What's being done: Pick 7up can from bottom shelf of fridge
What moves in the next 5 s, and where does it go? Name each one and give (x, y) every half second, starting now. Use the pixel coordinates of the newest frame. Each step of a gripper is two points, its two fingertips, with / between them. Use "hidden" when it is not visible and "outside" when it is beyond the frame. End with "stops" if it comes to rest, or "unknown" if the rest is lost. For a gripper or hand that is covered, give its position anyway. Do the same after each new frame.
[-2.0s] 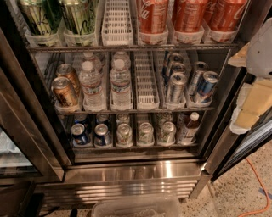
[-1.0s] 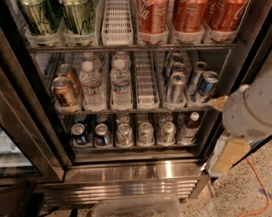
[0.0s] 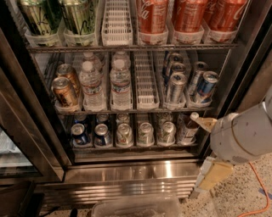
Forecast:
robot gripper: (193, 119)/(198, 189) (183, 133)/(182, 196) (170, 142)/(165, 198) (169, 143)/(163, 199) (167, 143)/(156, 197) (165, 143)/(148, 191) (163, 139)/(142, 184) (163, 139)/(140, 183) (162, 137)/(134, 177) (161, 134)/(128, 168) (164, 132)/(127, 161)

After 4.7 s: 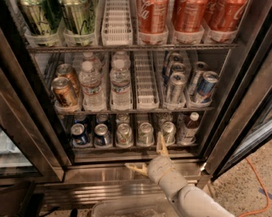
robot gripper: (160, 133)/(125, 165) (166, 133)/(128, 160) (172, 136)/(133, 157) (171, 136)/(133, 156) (166, 136)/(133, 152) (162, 136)/(133, 148) (159, 135)/(133, 145) (159, 134)/(135, 142) (158, 132)/(136, 139) (156, 131)/(135, 137) (155, 128)/(133, 134)

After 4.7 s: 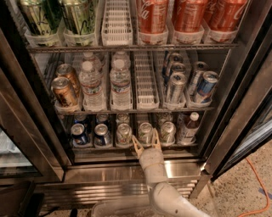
7up can: (145, 134) (145, 134) (145, 134) (145, 134) (145, 134) (144, 131) (144, 128) (144, 128) (143, 133) (141, 138) (140, 142)
robot gripper: (155, 129)/(133, 136) (155, 127)/(133, 133) (155, 126)/(134, 132) (154, 126)/(135, 132) (154, 126)/(135, 132) (154, 123)/(134, 129) (152, 121)/(133, 127) (152, 121)/(133, 128) (151, 126)/(132, 134) (150, 132)/(131, 142) (149, 134)/(130, 147)

